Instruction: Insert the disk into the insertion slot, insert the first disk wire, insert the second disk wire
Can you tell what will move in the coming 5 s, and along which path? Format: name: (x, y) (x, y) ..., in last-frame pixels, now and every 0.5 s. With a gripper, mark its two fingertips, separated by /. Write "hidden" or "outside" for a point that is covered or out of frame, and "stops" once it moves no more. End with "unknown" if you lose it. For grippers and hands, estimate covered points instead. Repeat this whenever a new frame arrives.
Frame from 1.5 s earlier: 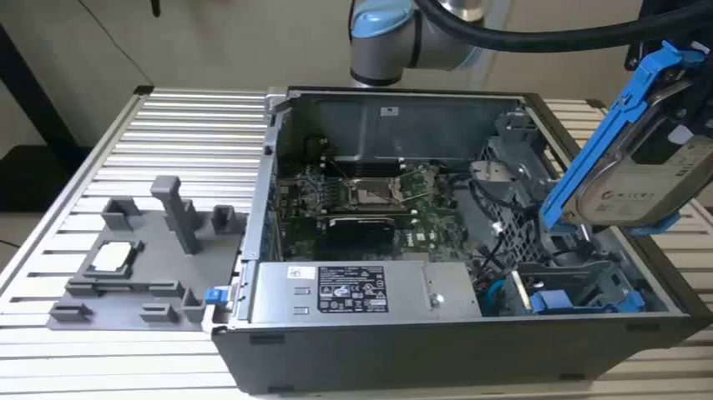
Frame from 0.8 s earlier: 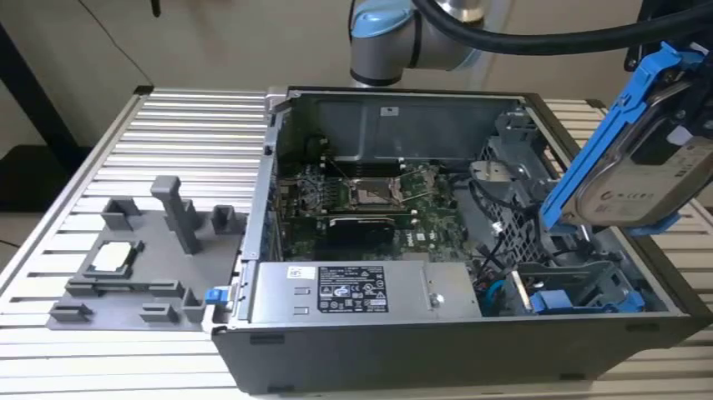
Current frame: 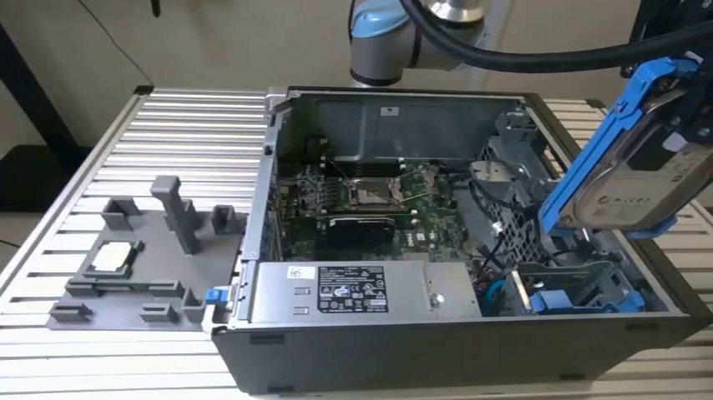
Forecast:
hard disk in blue caddy: (656, 152) (654, 156) (652, 159) (650, 163) (647, 169) (644, 174) (640, 179) (637, 184) (634, 189) (631, 194) (629, 197)
gripper: (622, 148)/(640, 167) (620, 152)/(637, 172) (617, 157)/(635, 177) (615, 162)/(632, 182) (613, 167)/(630, 187) (611, 172)/(628, 192) (610, 177)/(626, 197) (608, 181)/(624, 202) (605, 187)/(620, 207) (601, 192)/(616, 212) (596, 197)/(611, 218)

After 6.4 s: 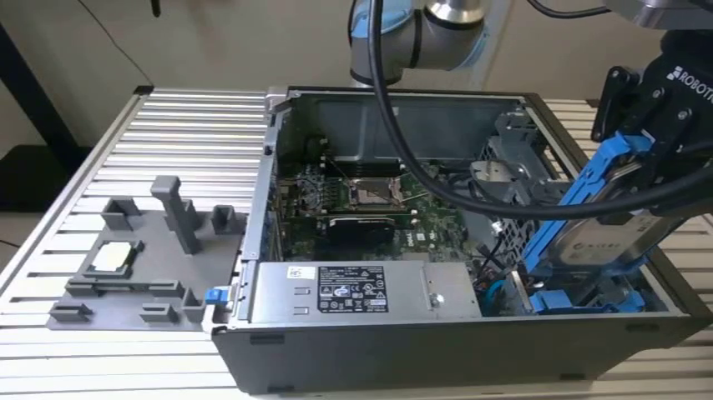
hard disk in blue caddy: (624, 204) (621, 208) (619, 211) (616, 216) (614, 219) (613, 223) (611, 226) (608, 231) (605, 238) (601, 243) (597, 248)
gripper: (594, 200)/(609, 221) (592, 203)/(606, 223) (588, 206)/(601, 226) (586, 209)/(599, 229) (588, 212)/(601, 232) (587, 216)/(601, 235) (586, 219)/(599, 239) (582, 225)/(595, 245) (577, 231)/(590, 251) (573, 237)/(585, 256) (568, 242)/(580, 262)

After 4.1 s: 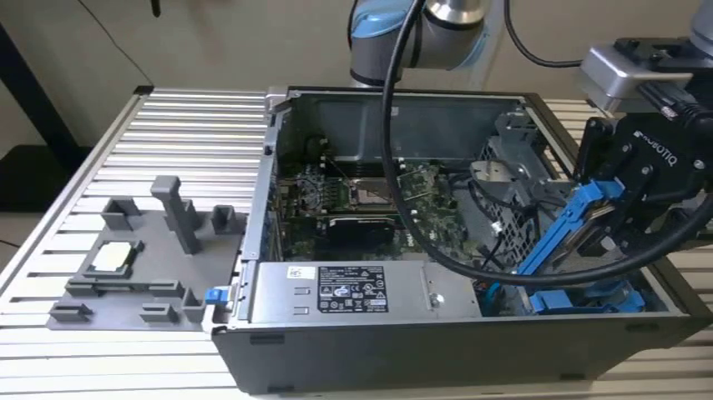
hard disk in blue caddy: (604, 239) (600, 244) (597, 249) (595, 252) (584, 268) (573, 283) (562, 298) stops
gripper: (577, 232)/(589, 252) (572, 238)/(584, 257) (567, 243)/(579, 263) (566, 245)/(578, 264) (566, 245)/(577, 264) (564, 241)/(580, 268) (567, 238)/(583, 265) (575, 227)/(592, 254) (582, 219)/(600, 246) (584, 218)/(602, 245) (594, 217)/(613, 243)

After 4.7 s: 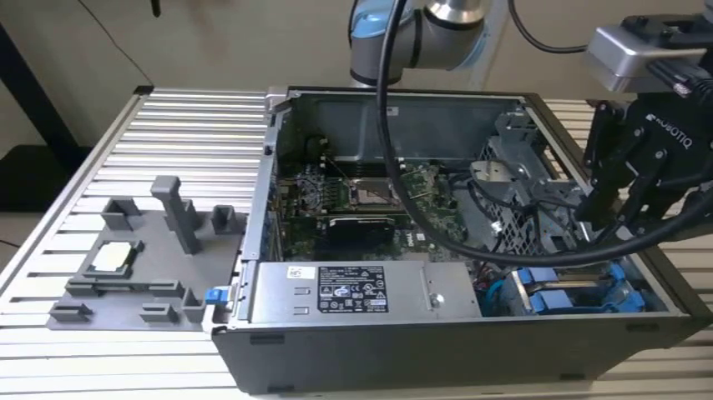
gripper: (587, 218)/(606, 245) (599, 216)/(618, 242) (606, 213)/(625, 239) (596, 208)/(614, 233) (596, 203)/(615, 227) (599, 203)/(618, 227) (596, 205)/(615, 229) (595, 207)/(613, 231) (594, 207)/(613, 231) (598, 212)/(609, 227) (600, 216)/(606, 223)

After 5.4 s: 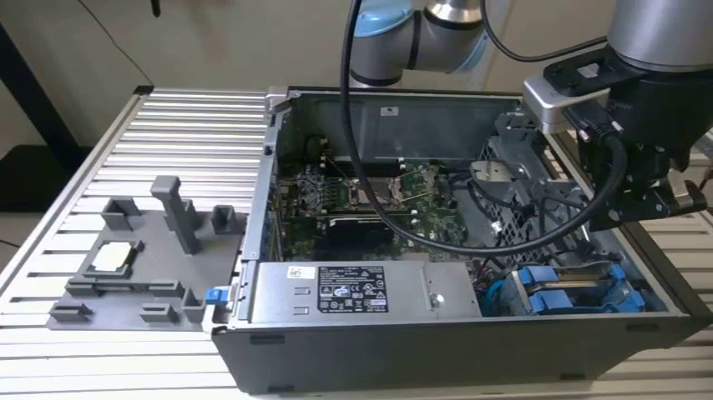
gripper: (600, 216)/(606, 223) (598, 220)/(603, 227) (594, 226)/(599, 233) (592, 229)/(598, 236) (596, 232)/(602, 239) (601, 235)/(607, 242) (604, 237)/(610, 244) (601, 239)/(607, 246) (597, 241)/(603, 248) (595, 244)/(601, 251) (594, 247)/(600, 254)

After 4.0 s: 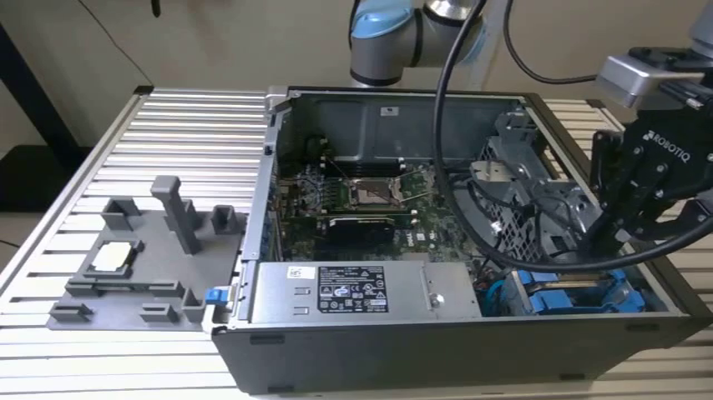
gripper: (597, 241)/(603, 248) (595, 244)/(601, 251) (594, 247)/(600, 254) (596, 249)/(603, 257) (599, 251)/(605, 259) (599, 252)/(605, 259) (598, 251)/(604, 258) (592, 247)/(598, 254) (591, 249)/(596, 257) (593, 252)/(598, 260) (598, 257)/(604, 265)

